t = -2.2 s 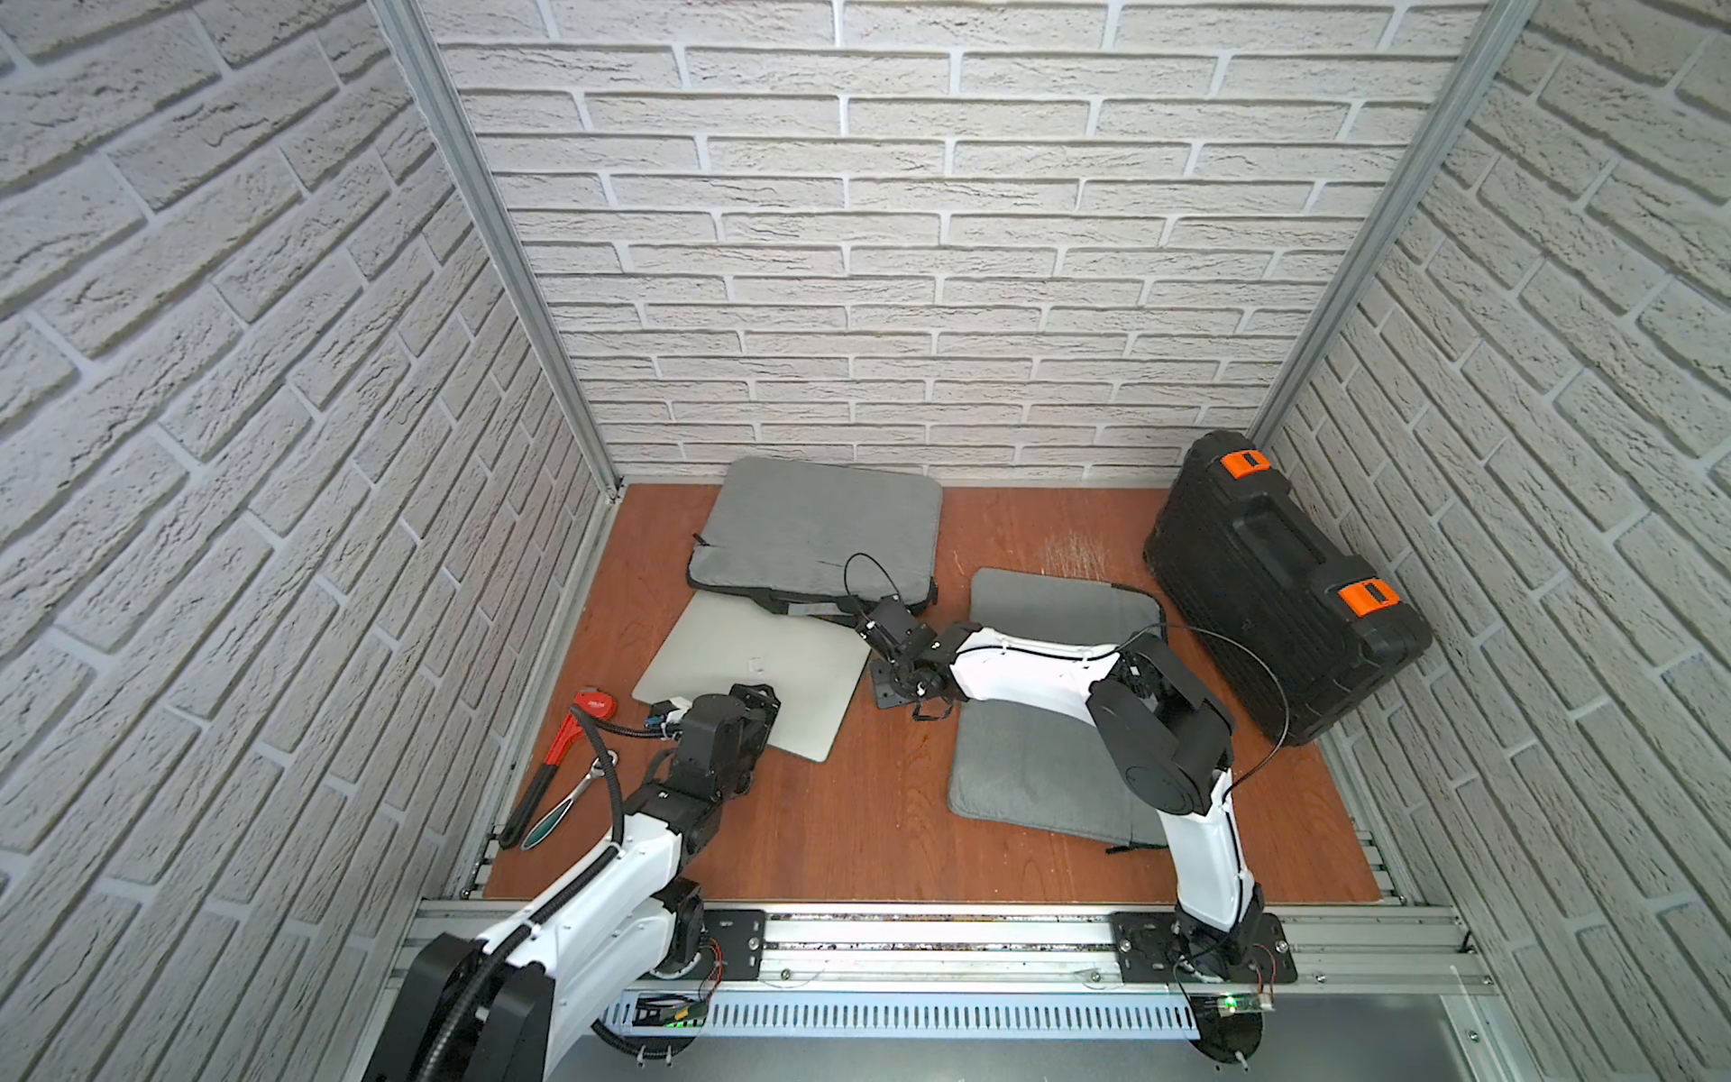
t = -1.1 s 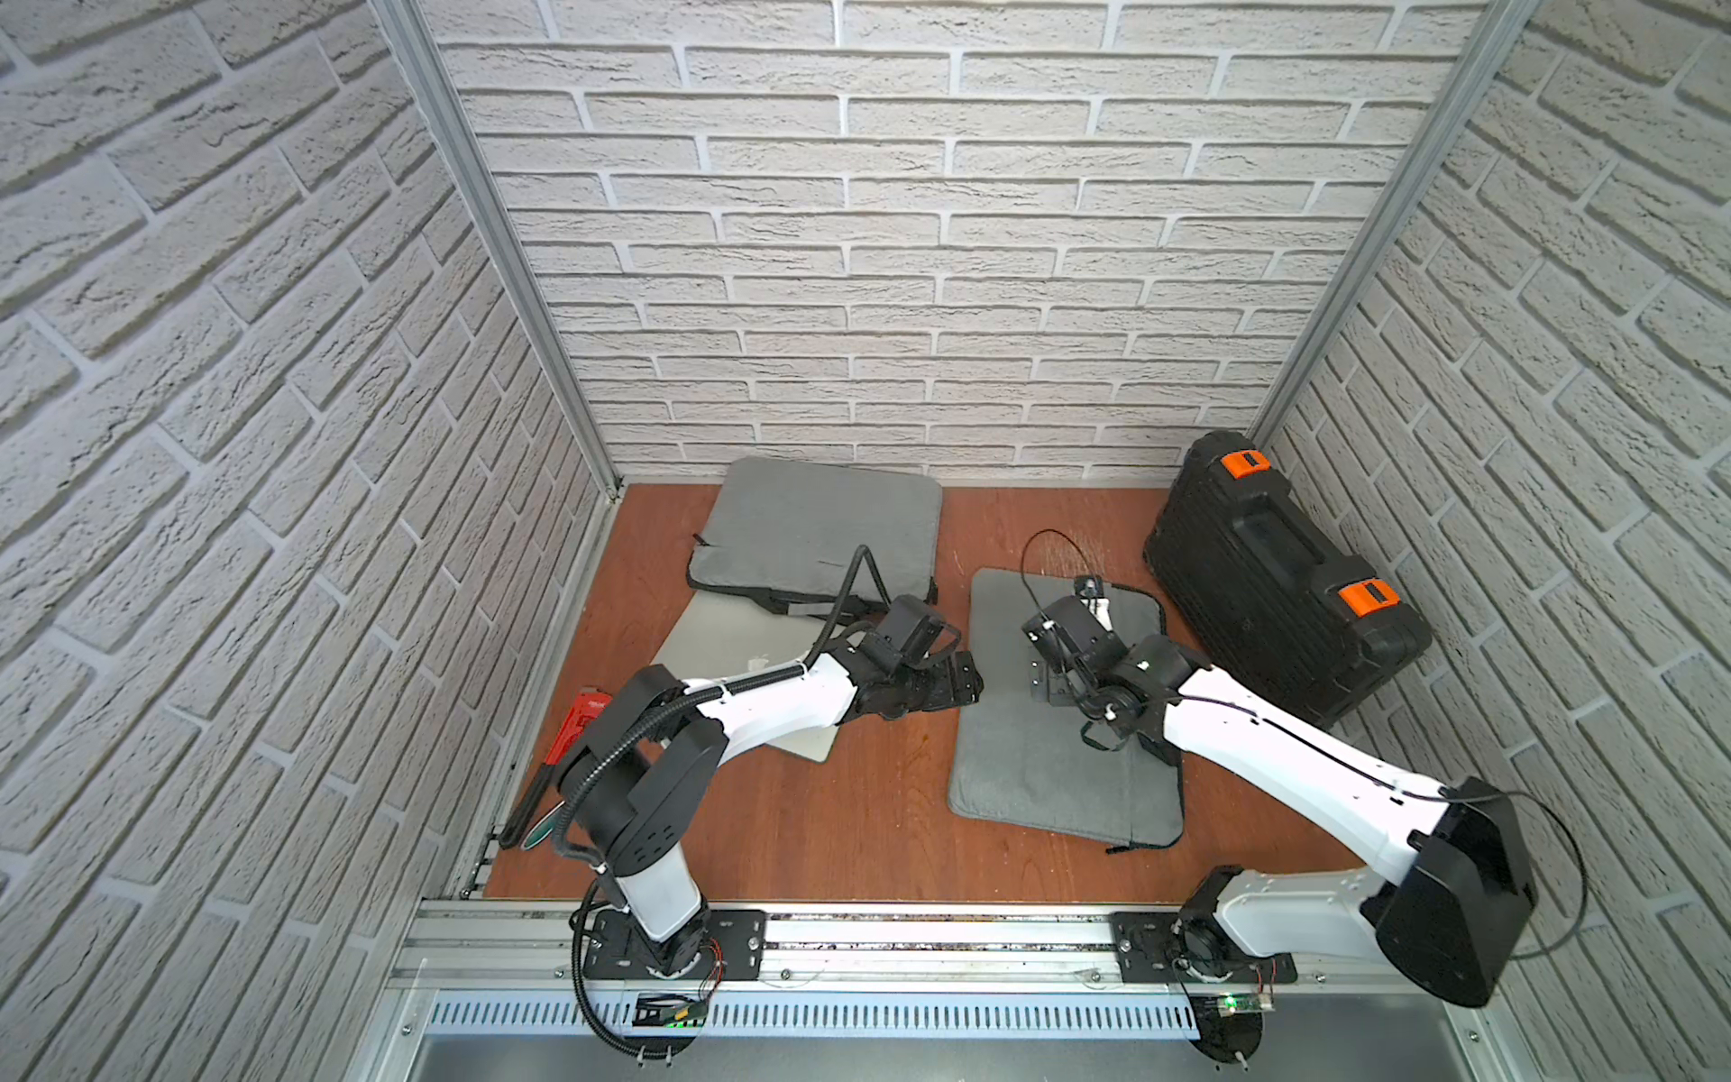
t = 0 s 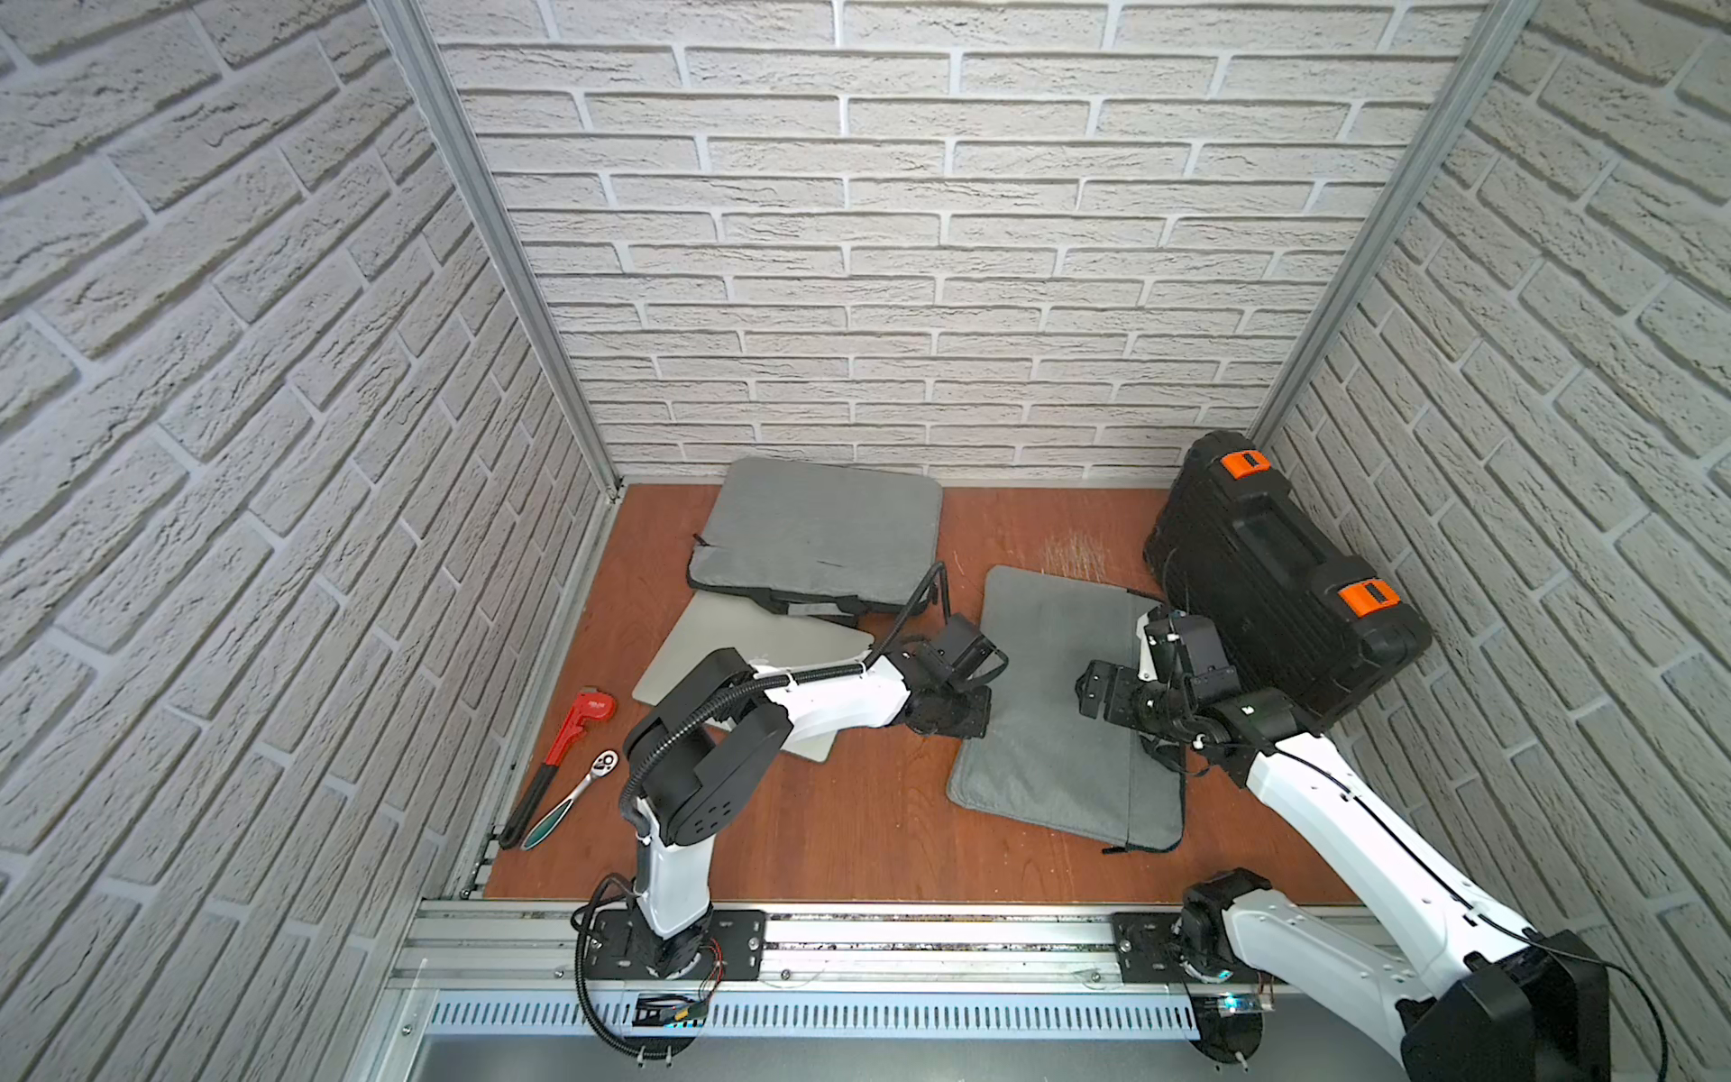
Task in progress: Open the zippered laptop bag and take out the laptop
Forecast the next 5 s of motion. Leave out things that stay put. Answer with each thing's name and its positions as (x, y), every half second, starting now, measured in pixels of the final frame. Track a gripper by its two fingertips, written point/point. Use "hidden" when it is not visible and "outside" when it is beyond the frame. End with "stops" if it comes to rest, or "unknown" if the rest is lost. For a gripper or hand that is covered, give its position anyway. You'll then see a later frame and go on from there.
gray laptop bag with black handles: (1071, 706) (1001, 679) (993, 676) (993, 676) (992, 663) (990, 636) (981, 620) stops
wide gray laptop bag: (817, 533) (814, 533) (806, 533) (806, 533) (802, 532) (792, 530) (779, 528) stops
robot's left gripper: (972, 721)/(976, 722) (904, 691)/(908, 691) (872, 690)/(906, 686) (870, 729)/(916, 730) (879, 723)/(919, 723) (878, 691)/(910, 689) (879, 689)/(915, 684) (872, 704)/(912, 698) (878, 704)/(906, 700) (891, 697)/(896, 696) (889, 695)/(894, 694)
robot's right gripper: (1079, 686)/(1144, 703) (1077, 688)/(1143, 706) (1096, 737)/(1141, 751) (1075, 818)/(1114, 824) (1053, 802)/(1080, 804) (1037, 759)/(1067, 759) (1034, 721)/(1076, 720) (1037, 748)/(1070, 750) (1020, 750)/(1043, 752) (1044, 744)/(1046, 744) (1063, 735)/(1065, 735)

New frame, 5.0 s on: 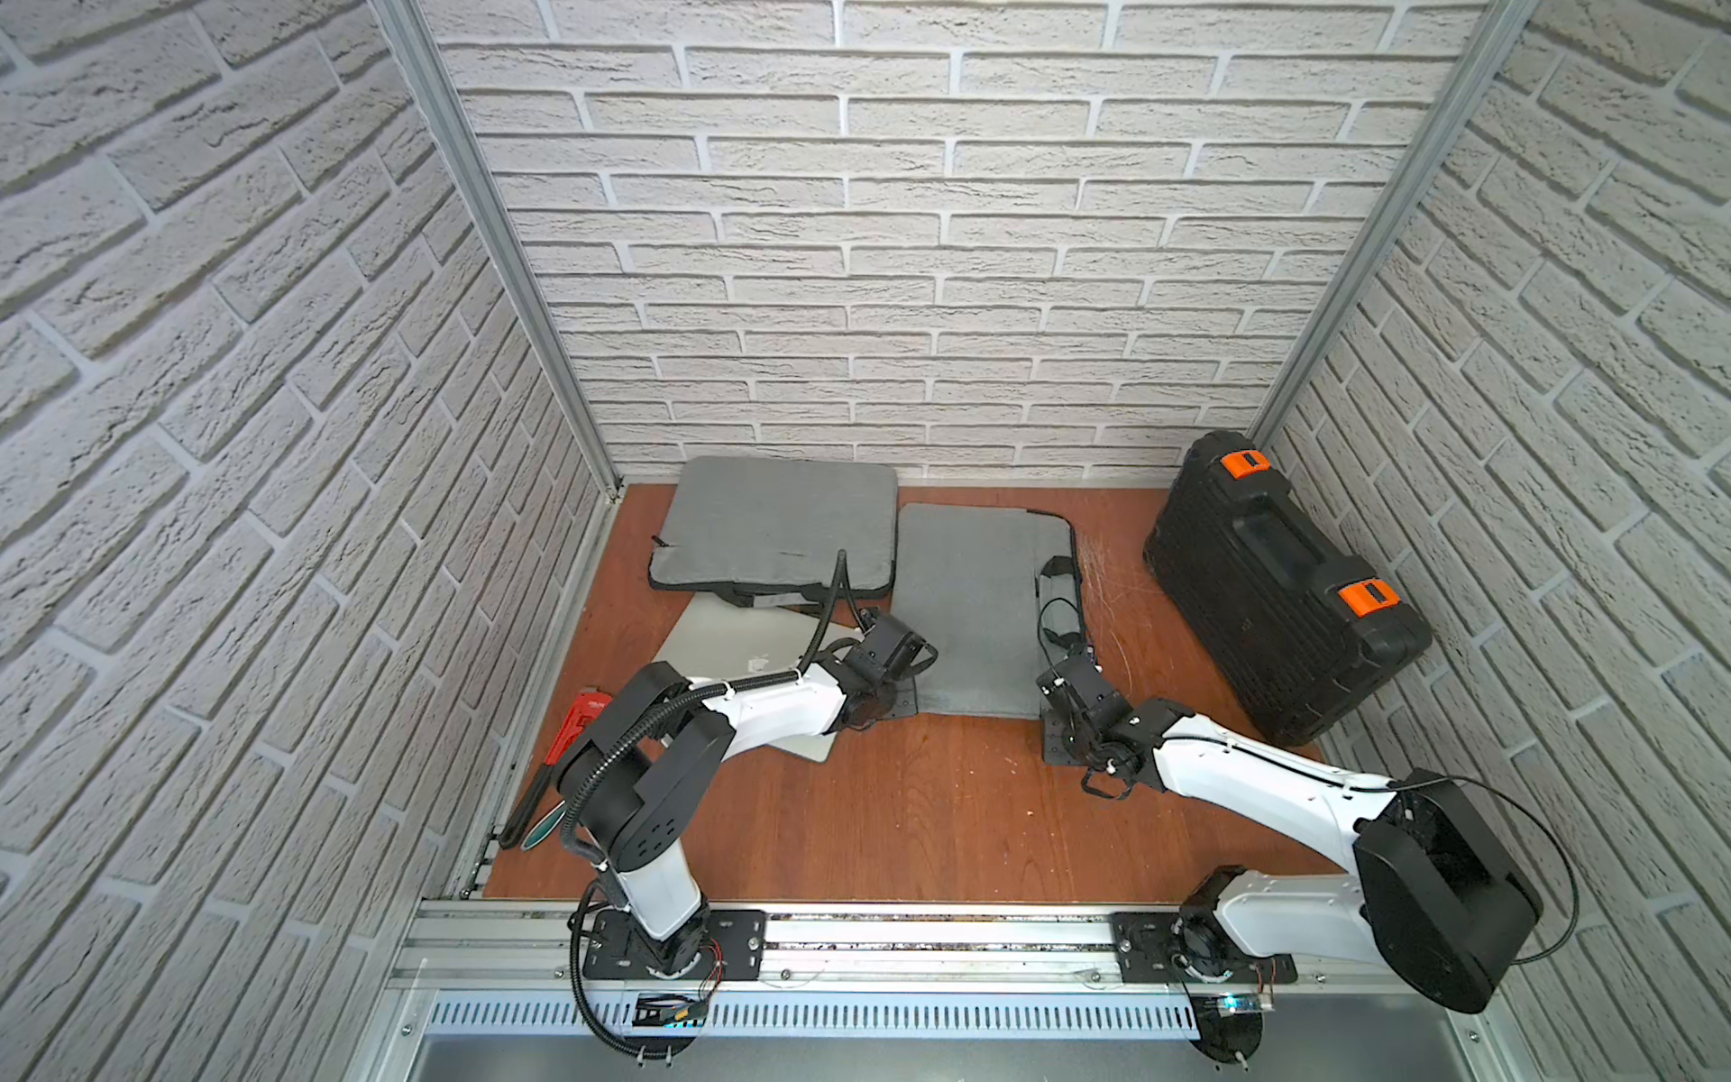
gray laptop bag with black handles: (984, 611) (989, 611) (1011, 617) (1039, 636) stops
robot's left gripper: (889, 695)/(894, 694) (882, 687)/(886, 687) (874, 655)/(882, 654) (866, 644)/(900, 640) (900, 694)/(948, 687) (942, 713)/(980, 705) (963, 702)/(966, 702) (953, 699)/(956, 699) (946, 695)/(949, 695) (944, 686)/(947, 686) (923, 674)/(942, 674)
robot's right gripper: (1063, 734)/(1064, 734) (1081, 735)/(1083, 735) (1051, 764)/(1053, 764) (1018, 799)/(1019, 799) (1012, 794)/(1014, 794) (1002, 785)/(1003, 785) stops

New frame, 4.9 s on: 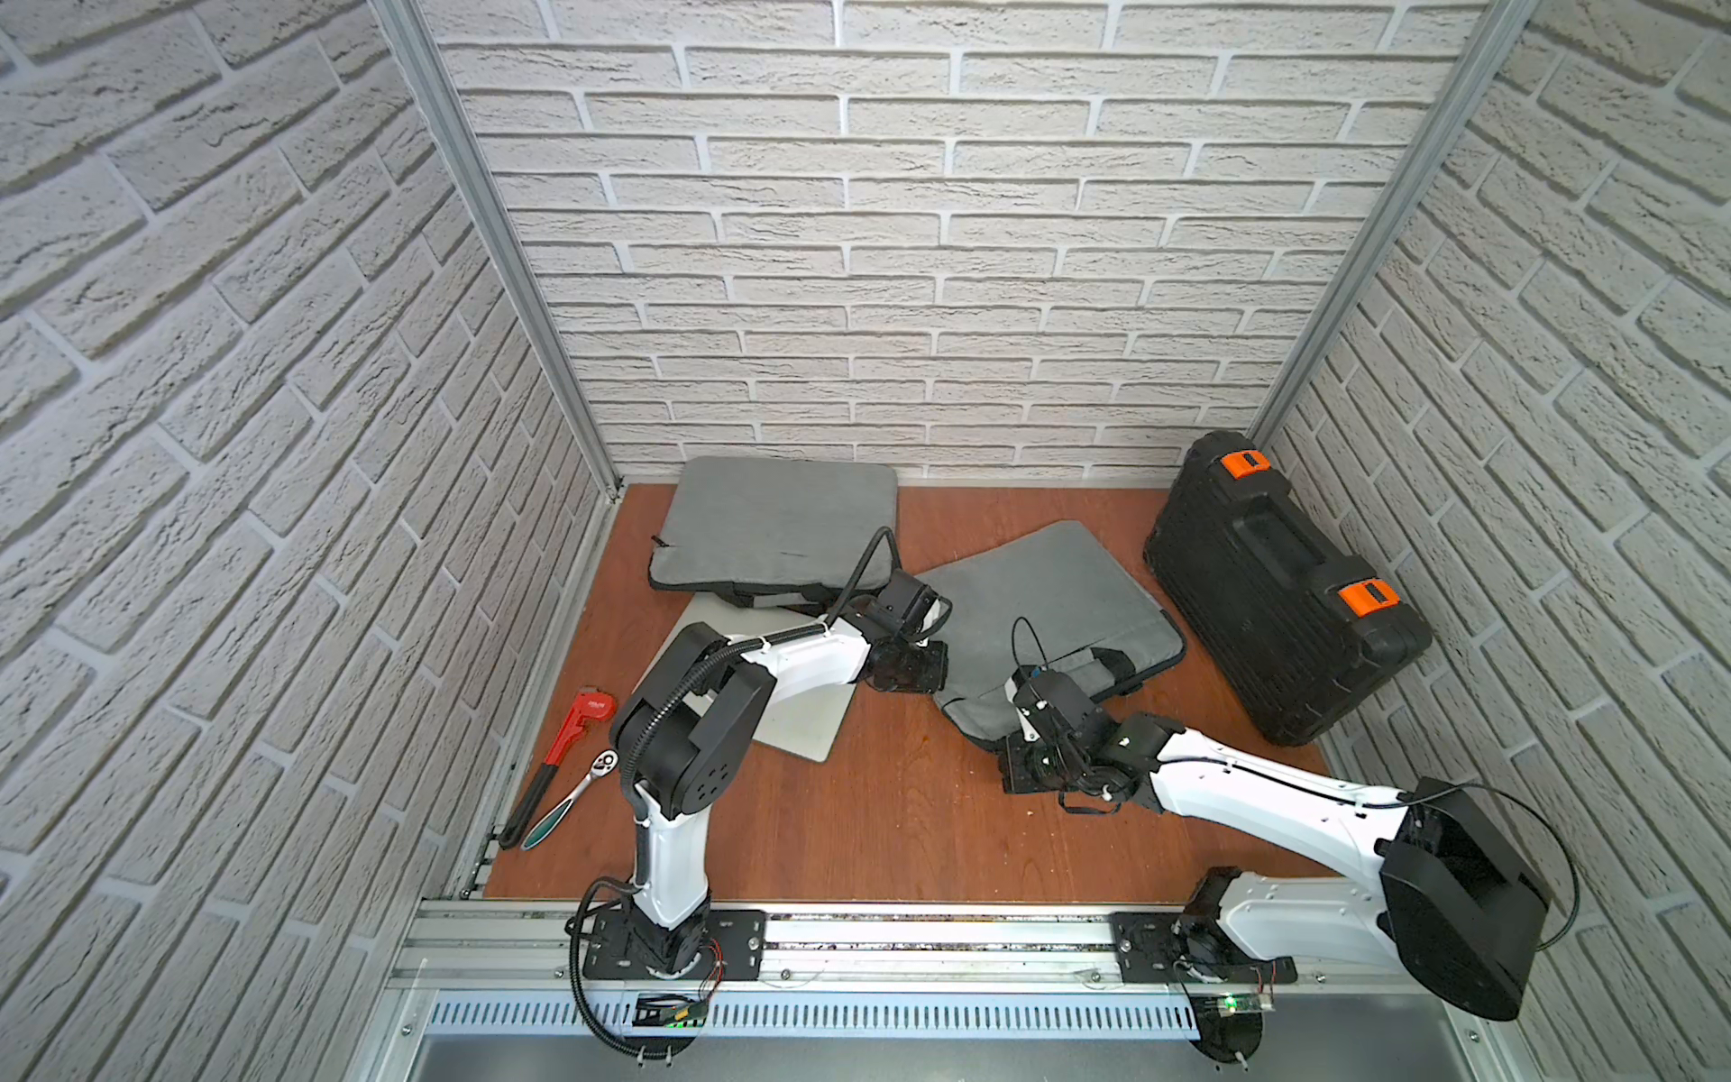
robot's left gripper: (935, 678)/(942, 678) (900, 684)/(935, 681) (946, 725)/(982, 725) (958, 738)/(990, 738) (974, 737)/(977, 736) (974, 736)/(977, 736) (964, 727)/(967, 727) (948, 718)/(951, 719) (940, 724)/(942, 724) (938, 720)/(941, 720) (914, 714)/(917, 714)
robot's right gripper: (1001, 770)/(1003, 770) (1004, 781)/(1005, 781) (1004, 783)/(1006, 783) (1001, 780)/(1003, 780) (1007, 780)/(1008, 780) (1018, 774)/(1019, 774) (1028, 761)/(1030, 761) (1030, 749)/(1032, 749) (1030, 748)/(1032, 748) (1033, 752)/(1034, 752) (1057, 808)/(1067, 809)

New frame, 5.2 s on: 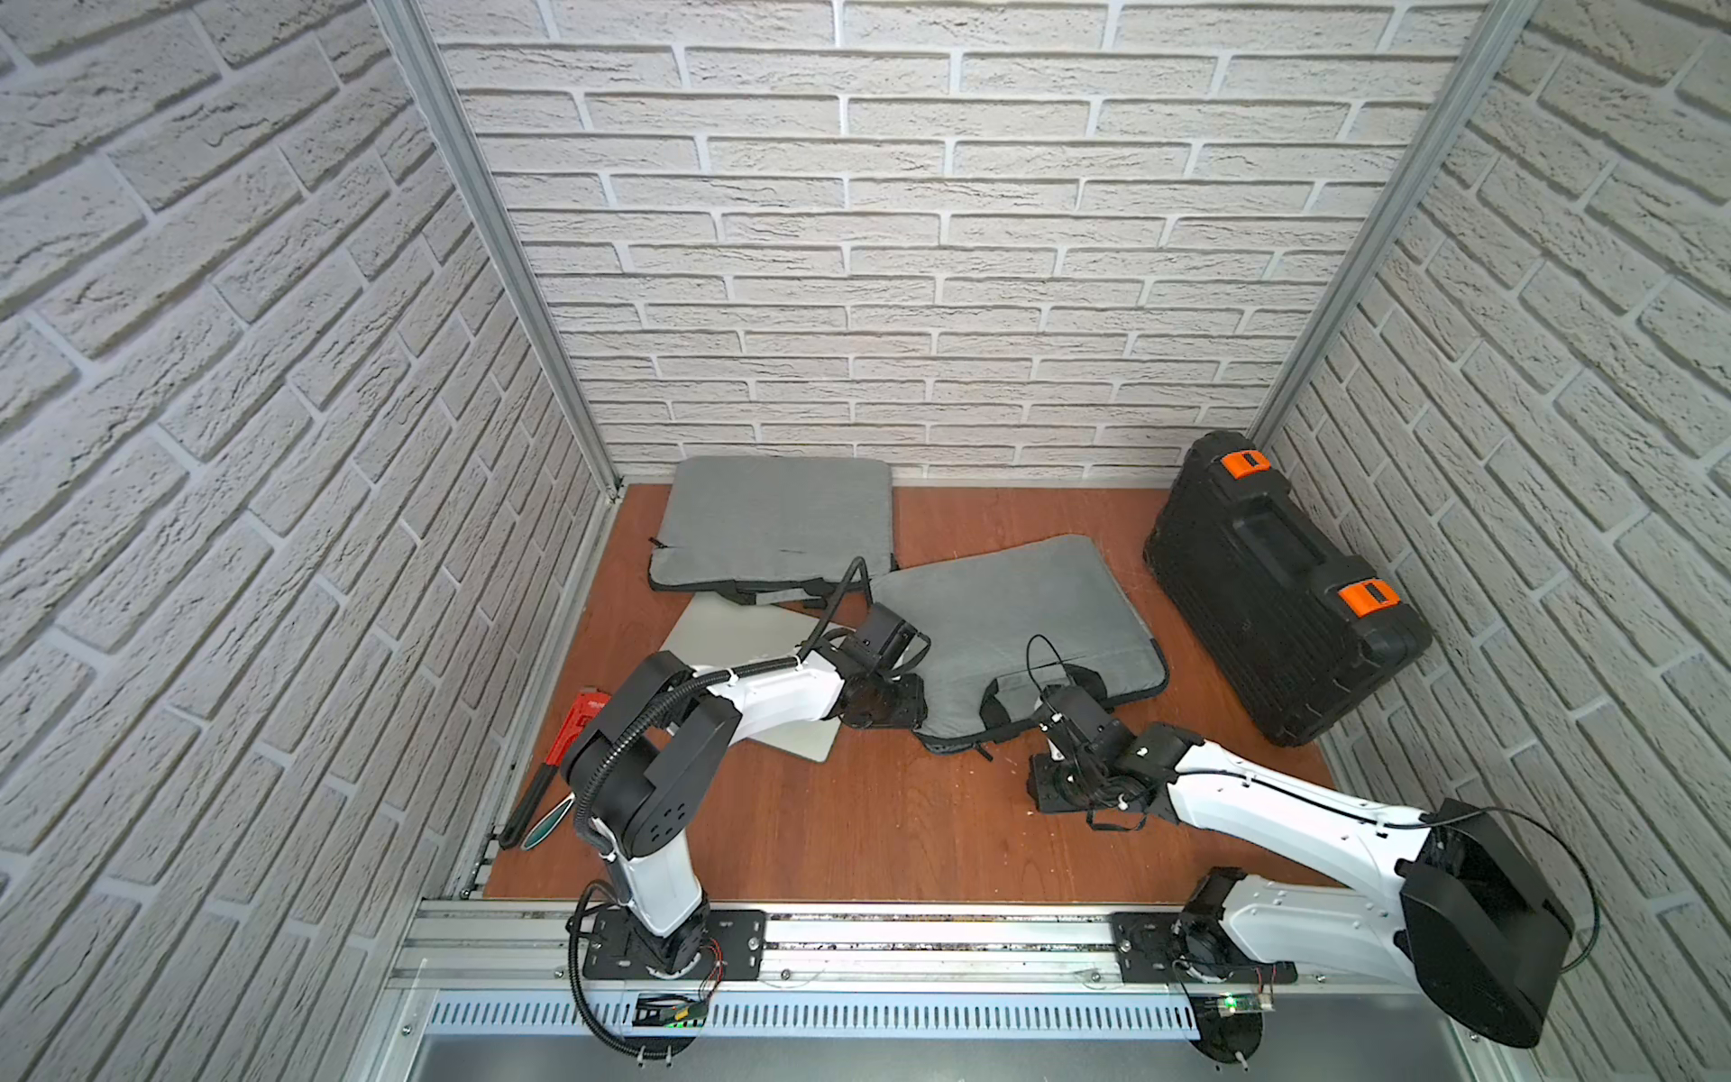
robot's left gripper: (894, 714)/(925, 713) (880, 713)/(919, 709) (890, 719)/(925, 714) (894, 722)/(927, 717) (907, 733)/(948, 730) (938, 731)/(941, 731) (937, 729)/(940, 729) (923, 725)/(926, 725) (914, 725)/(918, 725) stops
robot's right gripper: (1028, 790)/(1047, 789) (974, 769)/(1000, 759) (975, 760)/(994, 752) (976, 750)/(982, 748) (980, 752)/(981, 751) (985, 755)/(986, 755) (995, 753)/(997, 752) (1013, 743)/(1015, 743) (1046, 733)/(1048, 733) (1064, 735)/(1065, 735) (1079, 734)/(1081, 734)

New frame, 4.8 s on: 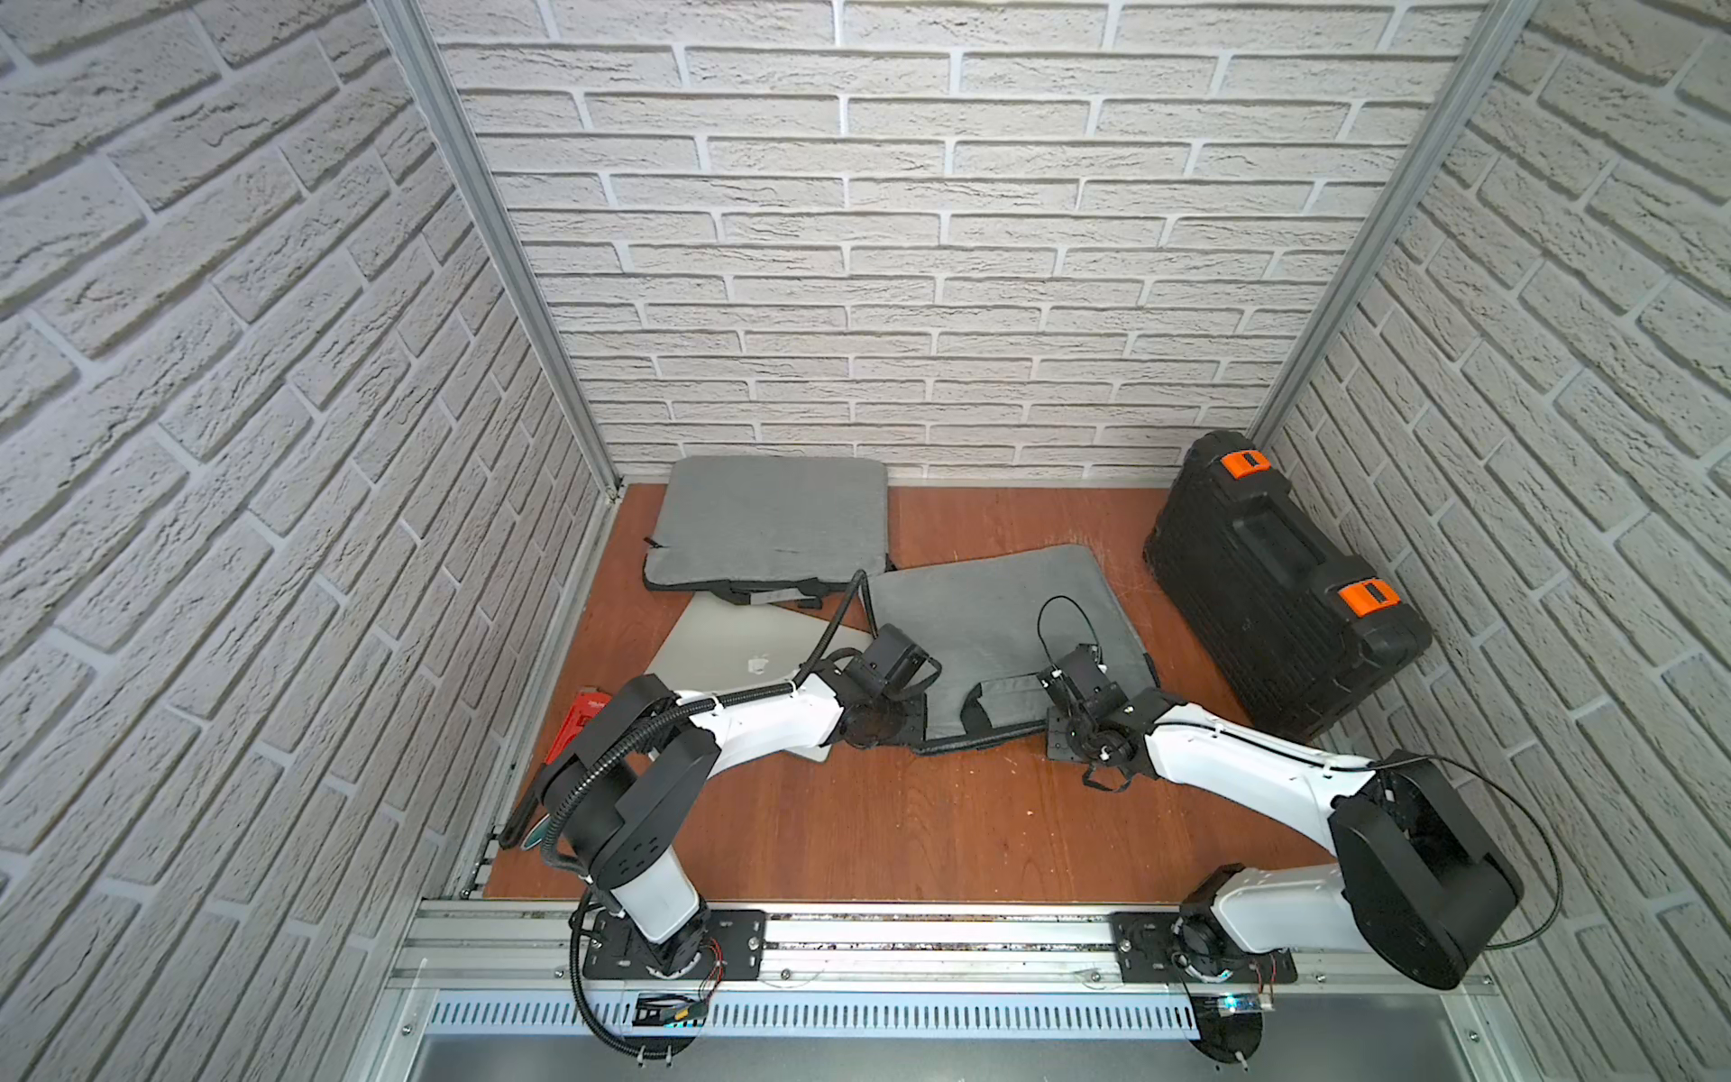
gray laptop bag with black handles: (1006, 644) (1004, 646) (1032, 650) (1048, 652) stops
robot's left gripper: (909, 725)/(913, 725) (907, 725)/(910, 725) (904, 704)/(919, 704) (915, 665)/(923, 665) (876, 654)/(933, 646) (891, 704)/(953, 699) (920, 713)/(974, 710) (927, 710)/(980, 706) (953, 709)/(961, 708) (953, 705)/(956, 705) (947, 696)/(949, 695)
robot's right gripper: (1071, 735)/(1073, 735) (1088, 739)/(1090, 740) (1095, 757)/(1097, 758) (1073, 780)/(1075, 780) (1058, 780)/(1060, 780) (1041, 782)/(1043, 782) (1018, 787)/(1020, 787) (1003, 785)/(1004, 785) (989, 783)/(991, 783) (994, 781)/(996, 781) (1007, 781)/(1008, 781)

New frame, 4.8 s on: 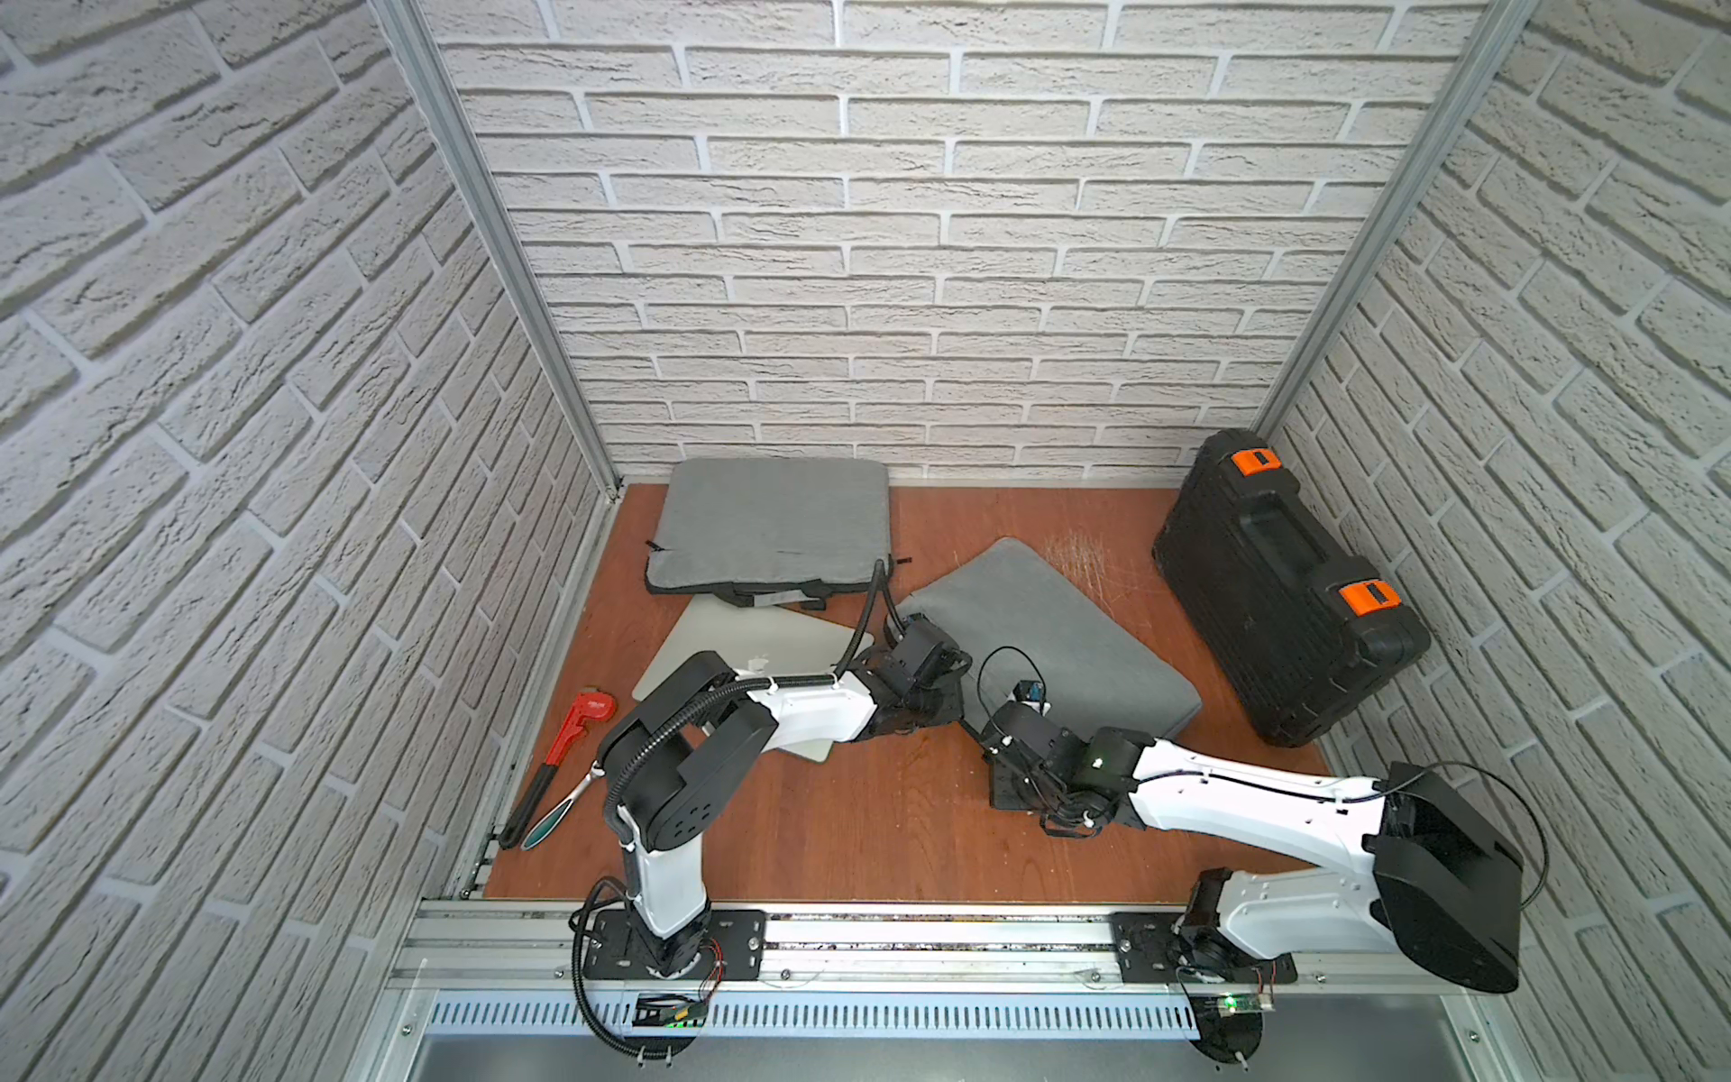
robot's left gripper: (950, 701)/(953, 700) (946, 694)/(949, 694) (950, 695)/(953, 694) (943, 685)/(945, 684) (944, 668)/(950, 667) (917, 653)/(954, 644) (953, 694)/(987, 692) (973, 733)/(992, 731) stops
robot's right gripper: (1001, 780)/(1003, 780) (1019, 787)/(1021, 788) (1048, 794)/(1050, 795) (1073, 804)/(1075, 804) (1044, 808)/(1045, 809) (1017, 798)/(1019, 799) (994, 783)/(996, 783) (987, 778)/(988, 778) (990, 783)/(992, 783) (1011, 789)/(1013, 789) (1022, 788)/(1024, 788)

